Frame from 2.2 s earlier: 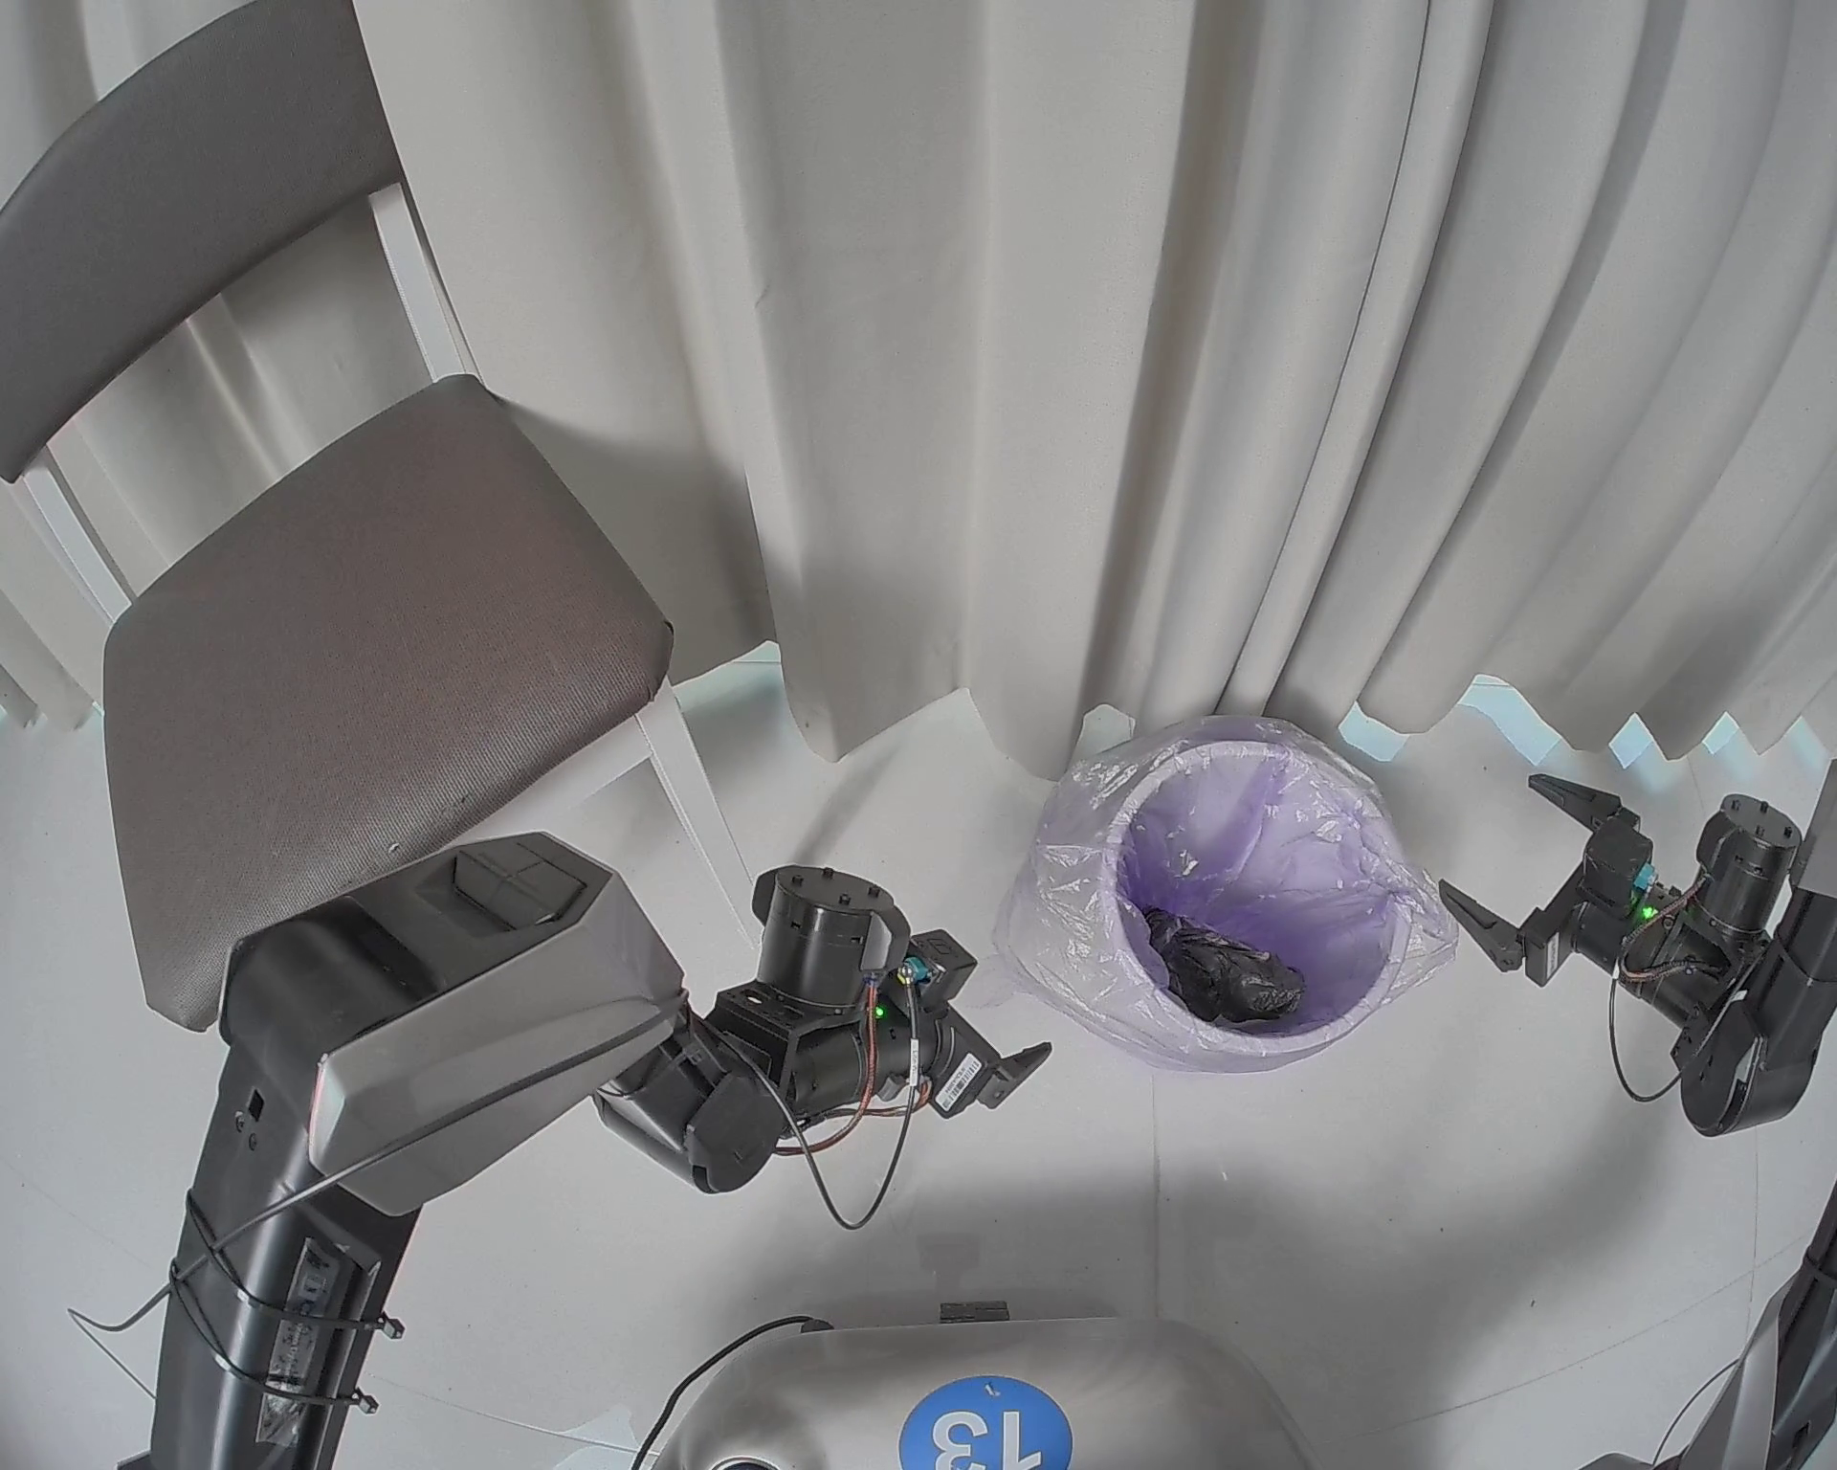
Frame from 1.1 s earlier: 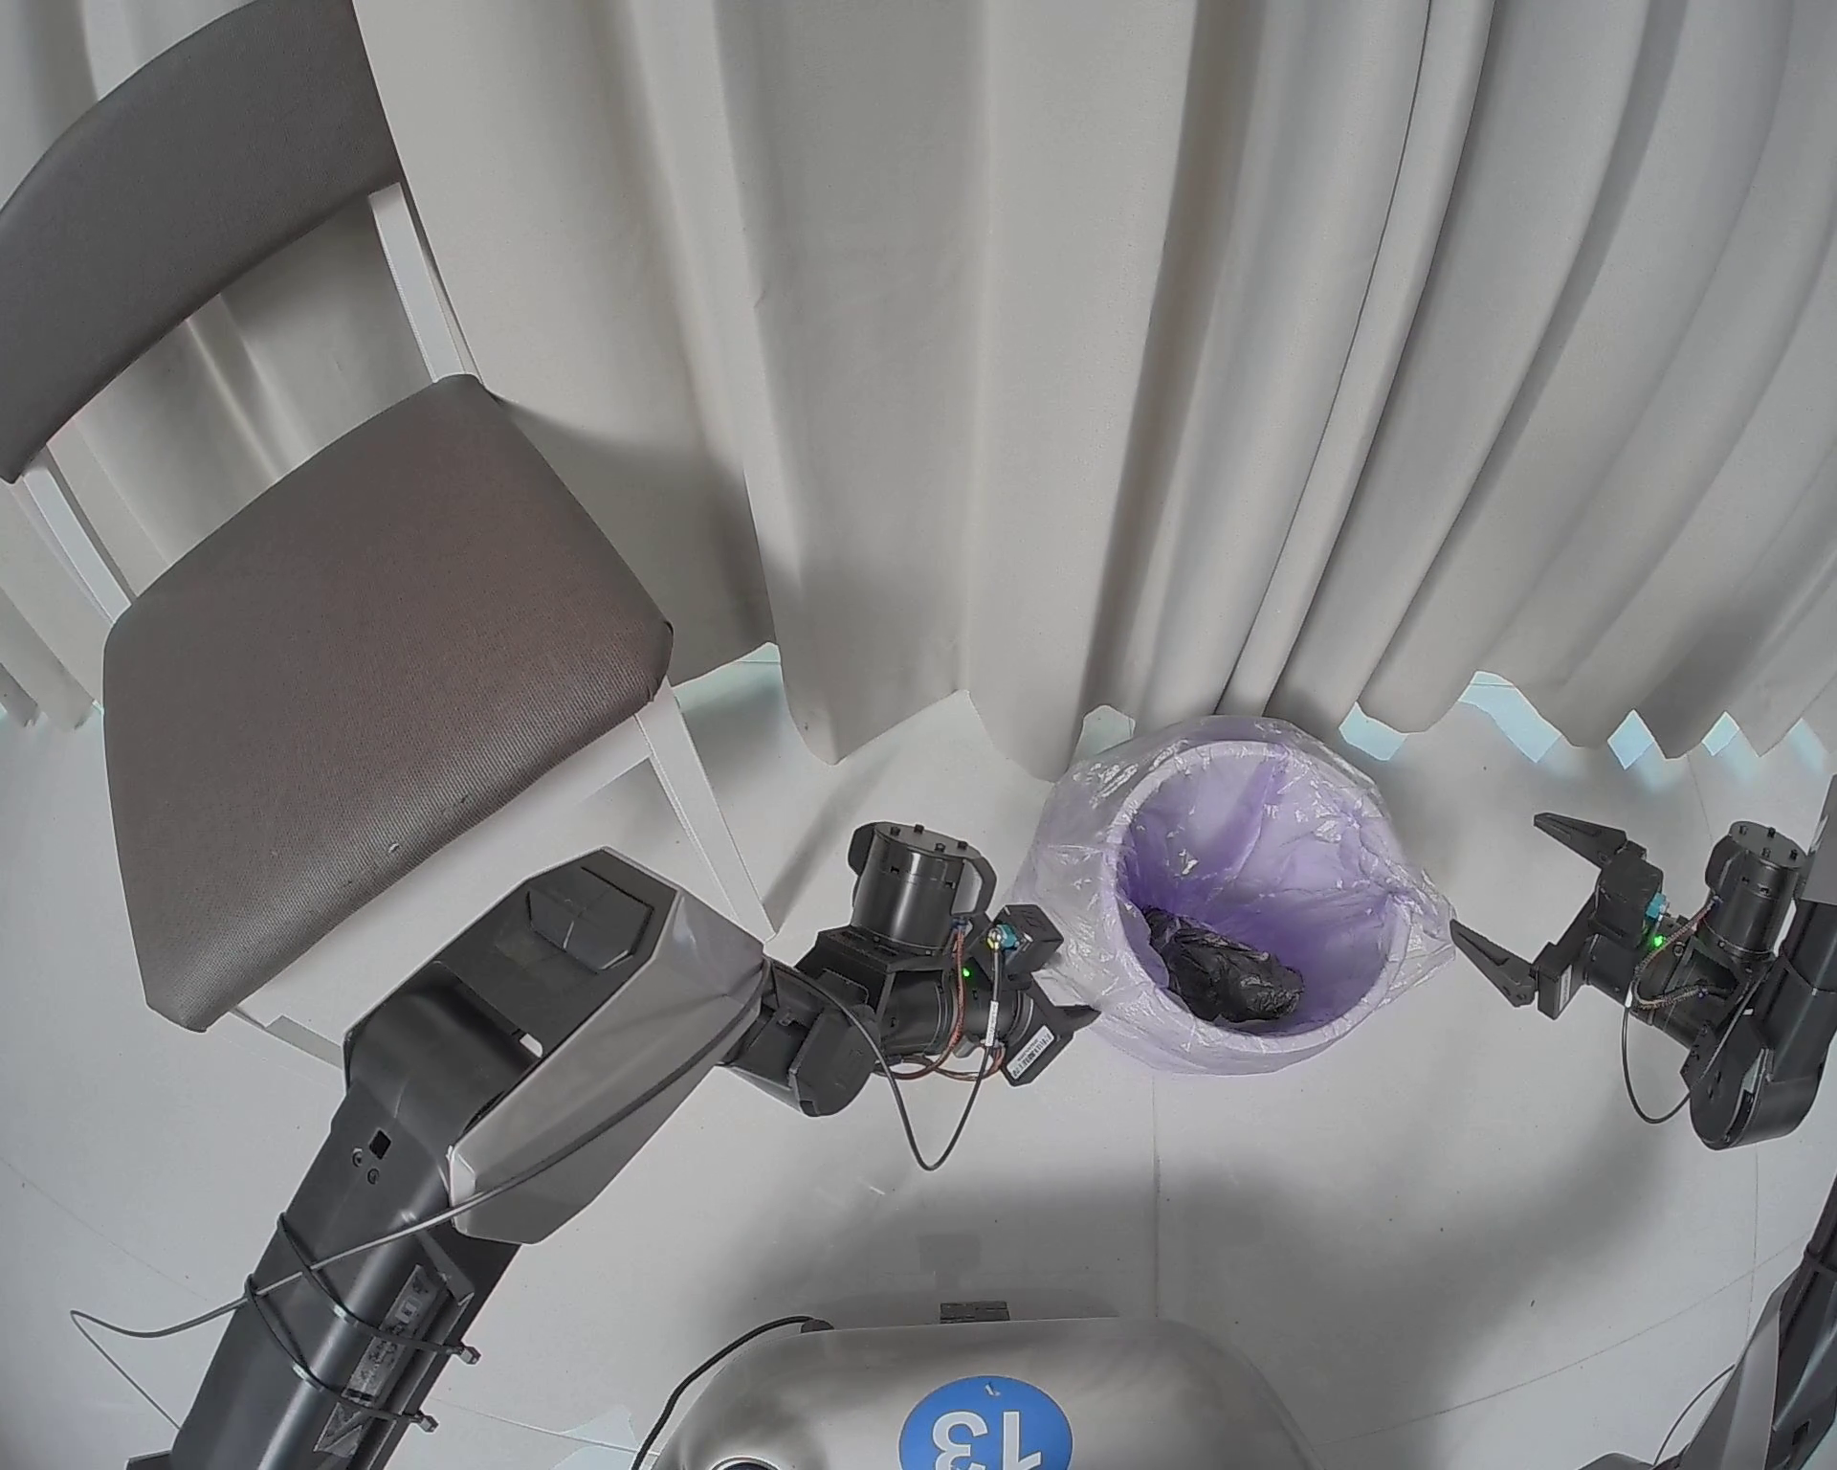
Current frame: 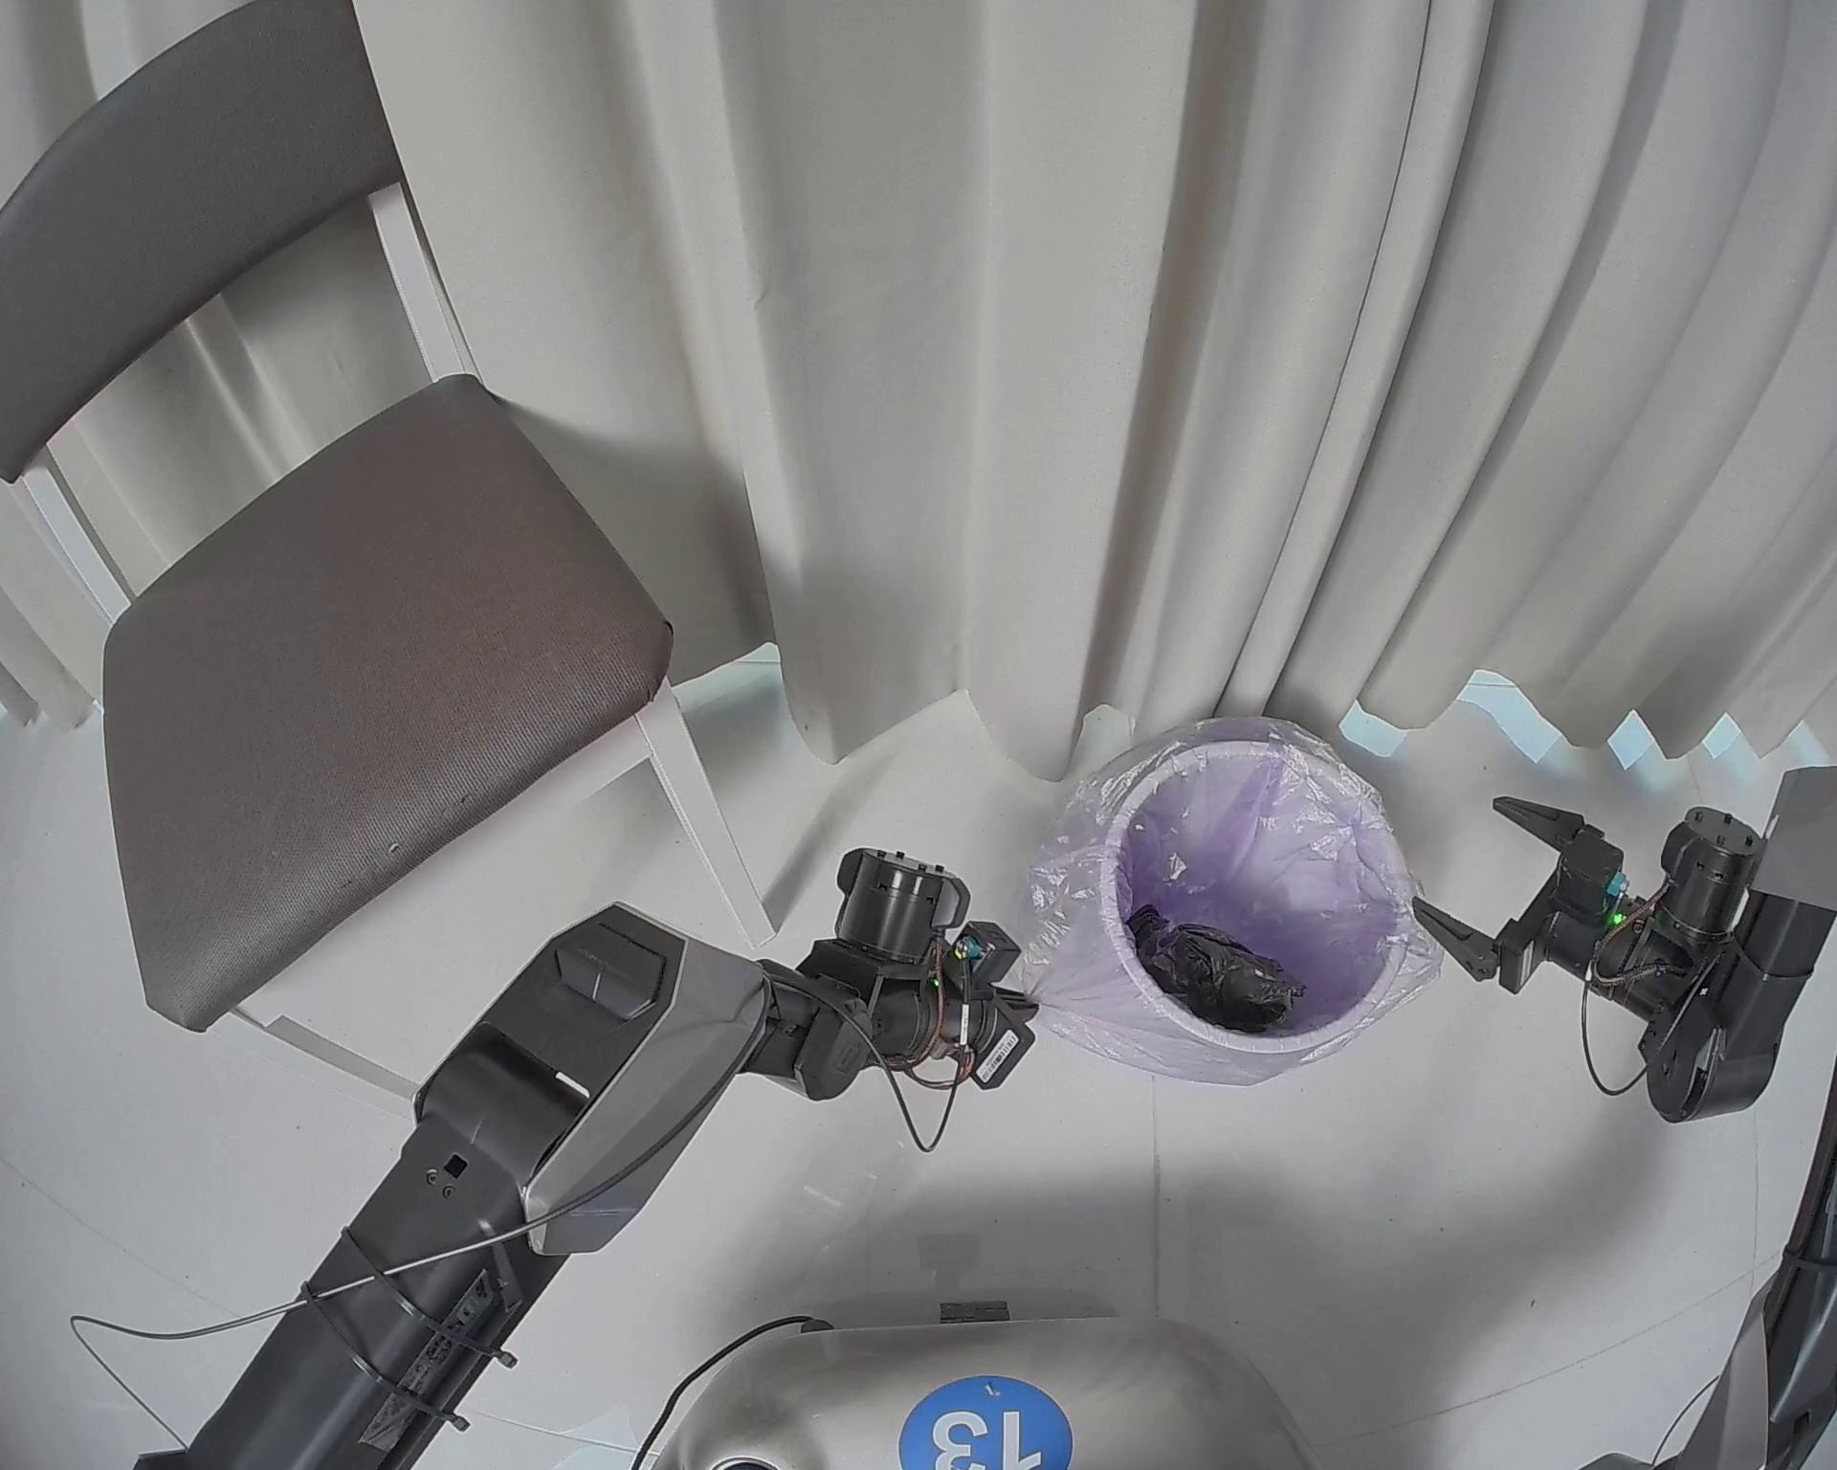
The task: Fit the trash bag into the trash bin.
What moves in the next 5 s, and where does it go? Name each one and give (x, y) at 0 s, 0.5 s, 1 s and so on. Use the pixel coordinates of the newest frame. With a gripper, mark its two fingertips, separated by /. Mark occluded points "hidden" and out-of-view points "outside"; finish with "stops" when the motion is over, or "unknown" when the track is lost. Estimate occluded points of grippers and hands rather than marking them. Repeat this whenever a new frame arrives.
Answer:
robot's left gripper: (1033, 1008)/(1036, 1012) (997, 974)/(1071, 1052) (981, 945)/(1061, 1026) (982, 944)/(1062, 1026) (976, 963)/(1057, 1046) (934, 988)/(1016, 1073) (895, 919)/(986, 1019) (901, 718)/(1037, 809) (577, 373)/(737, 380) (174, 225)/(302, 167) outside/(33, 199)
robot's right gripper: (1419, 903)/(1497, 812) (1412, 956)/(1481, 862) (1396, 959)/(1435, 894) (1393, 952)/(1395, 948) (1356, 976)/(1372, 949) (1356, 1017)/(1410, 927) (1445, 900)/(1509, 824) (1520, 722)/(1597, 689) (1506, 634)/(1601, 628) (1556, 444)/(1659, 449) (1805, 321)/outside

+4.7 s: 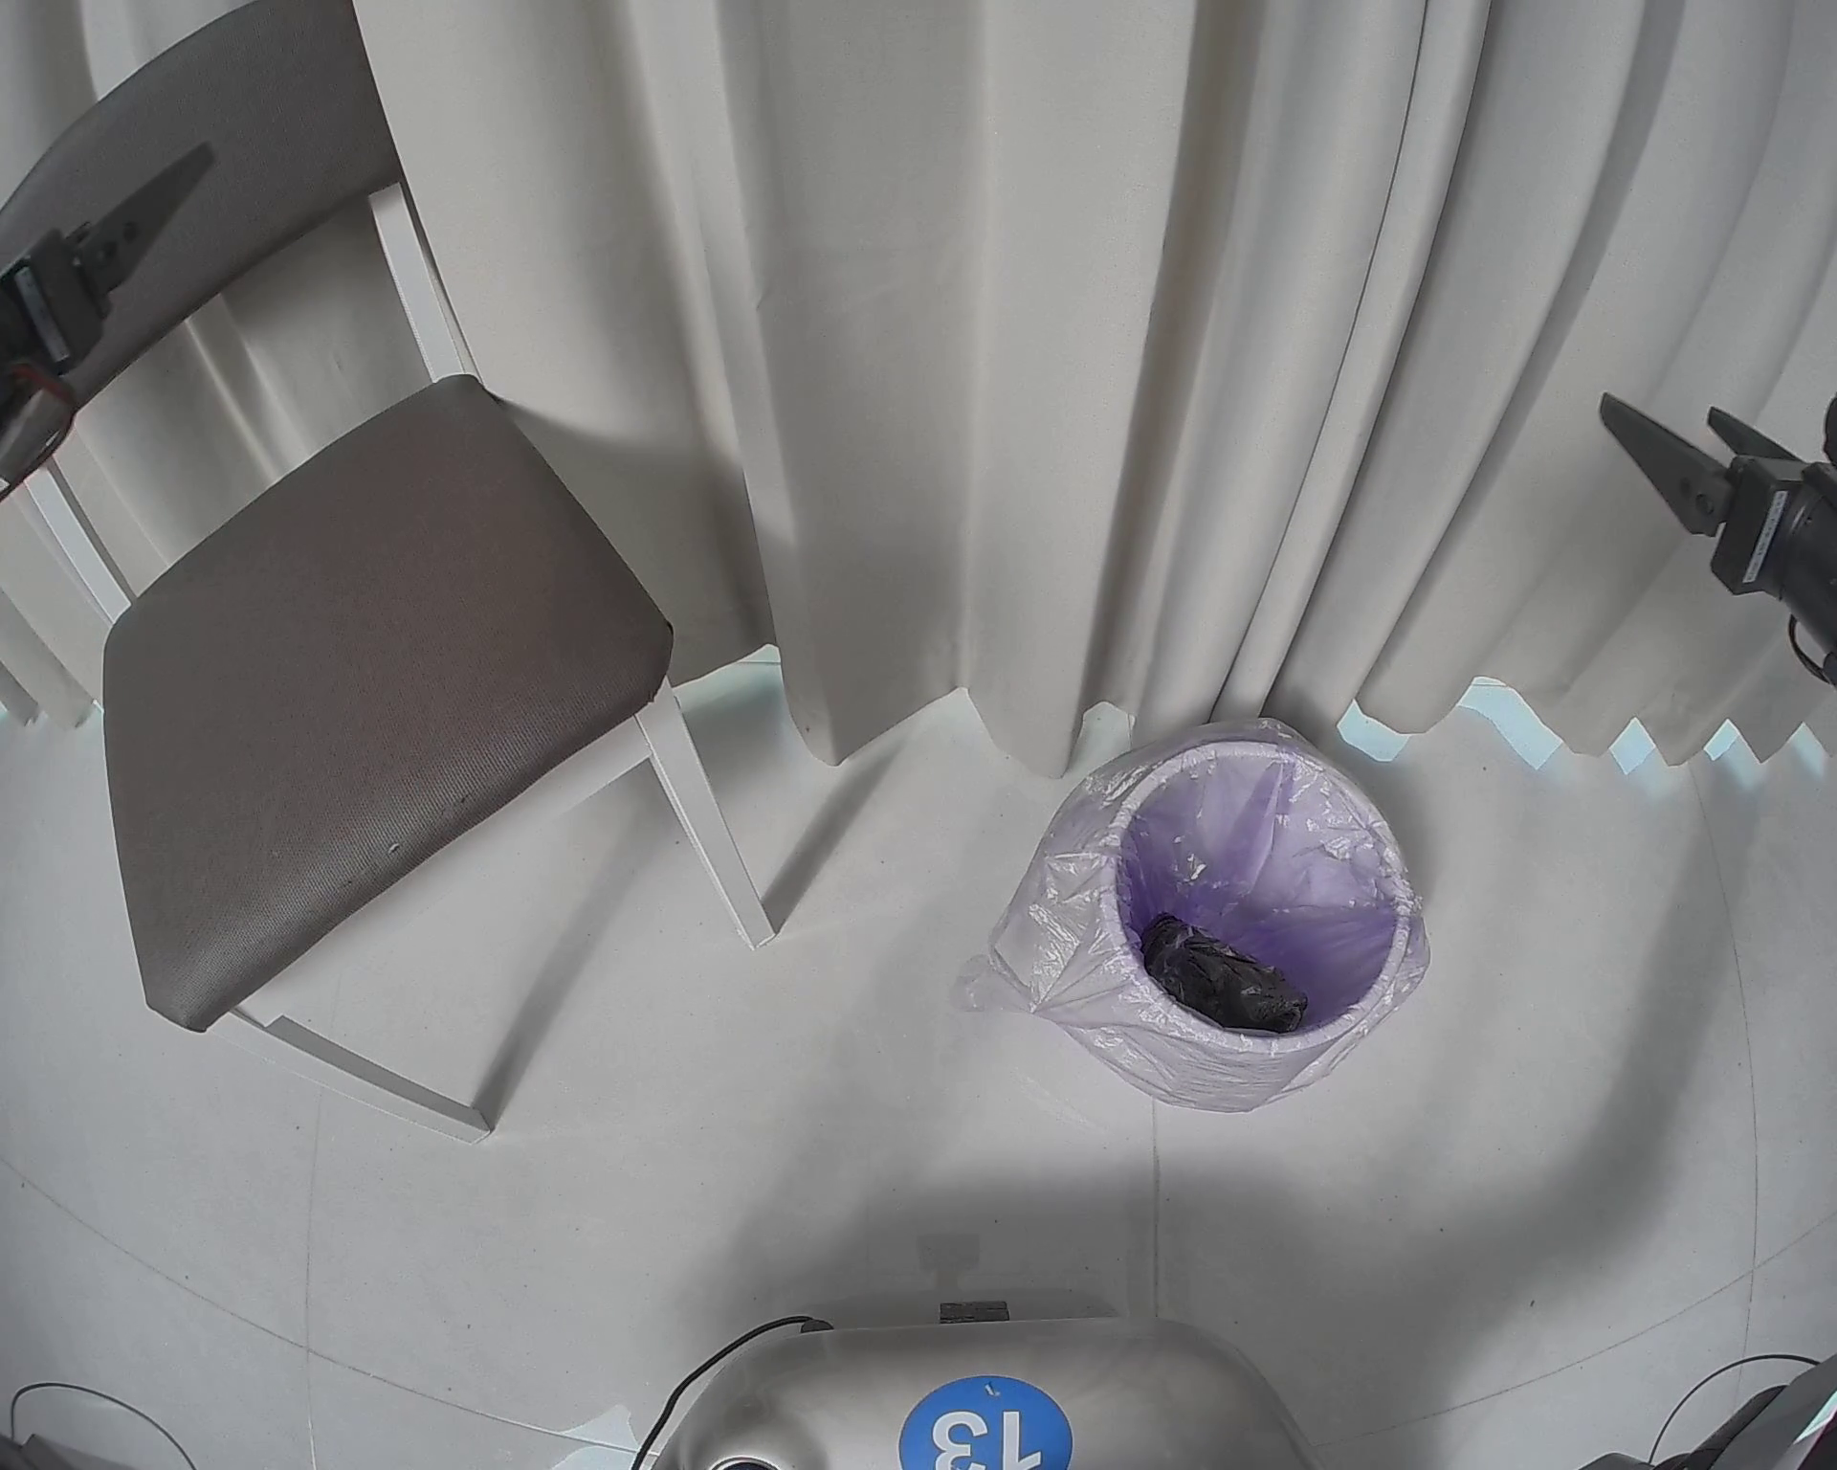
robot's left gripper: (62, 238)/(177, 163) outside outside outside outside outside outside outside outside outside outside/(46, 1381)
robot's right gripper: (1637, 386)/(1737, 408) outside outside outside outside outside outside outside (1787, 1182)/outside (1723, 1242)/(1823, 1167) (1724, 1241)/(1823, 1168)

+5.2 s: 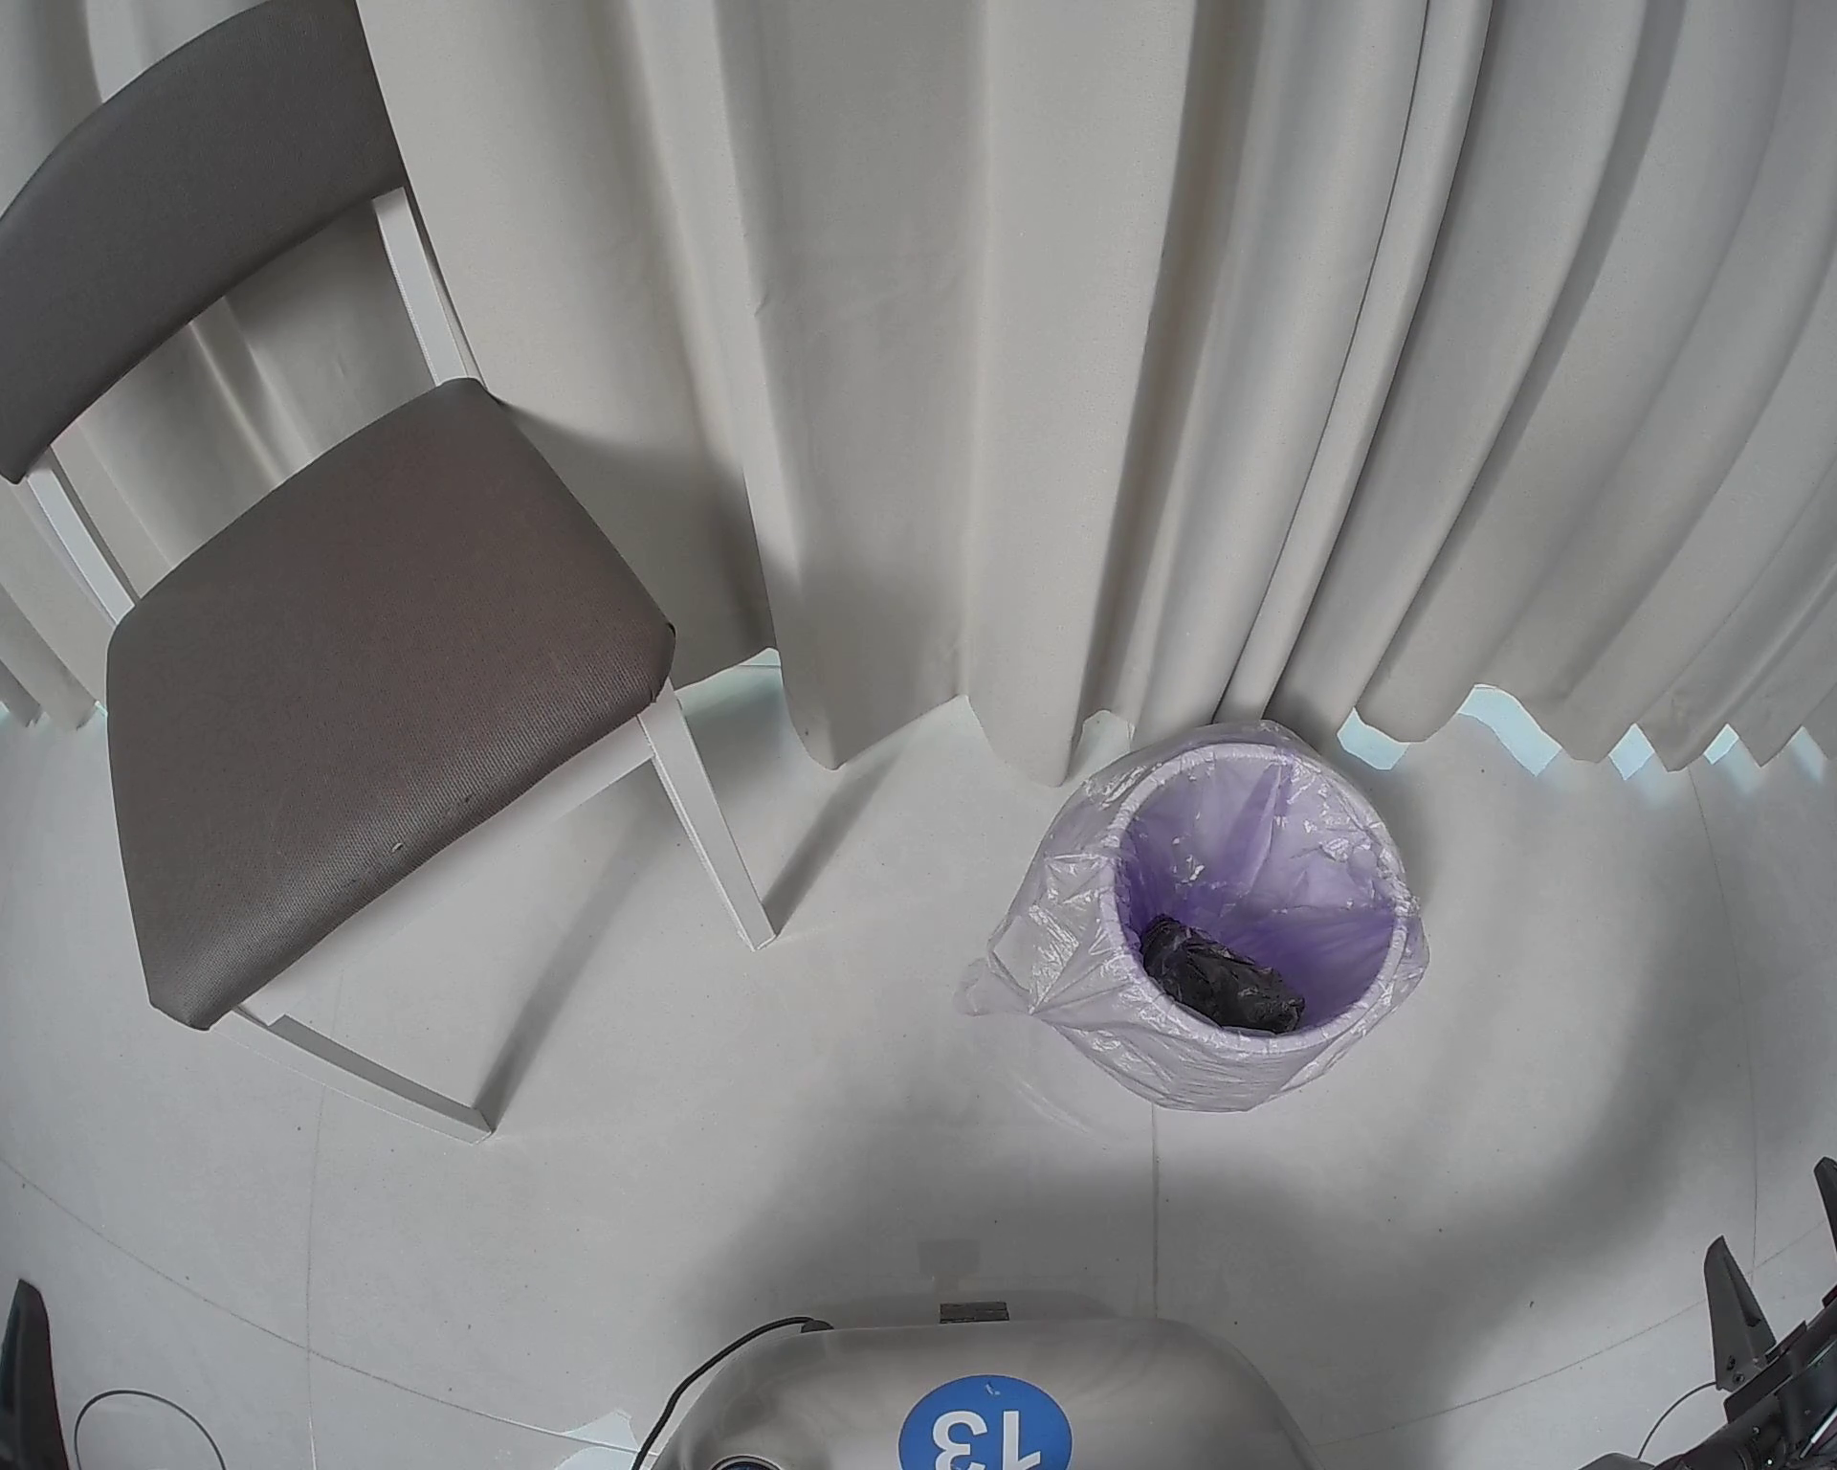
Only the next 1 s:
robot's left gripper: outside/(53, 1279) (85, 1211)/(226, 1300) (108, 1236)/(247, 1316)

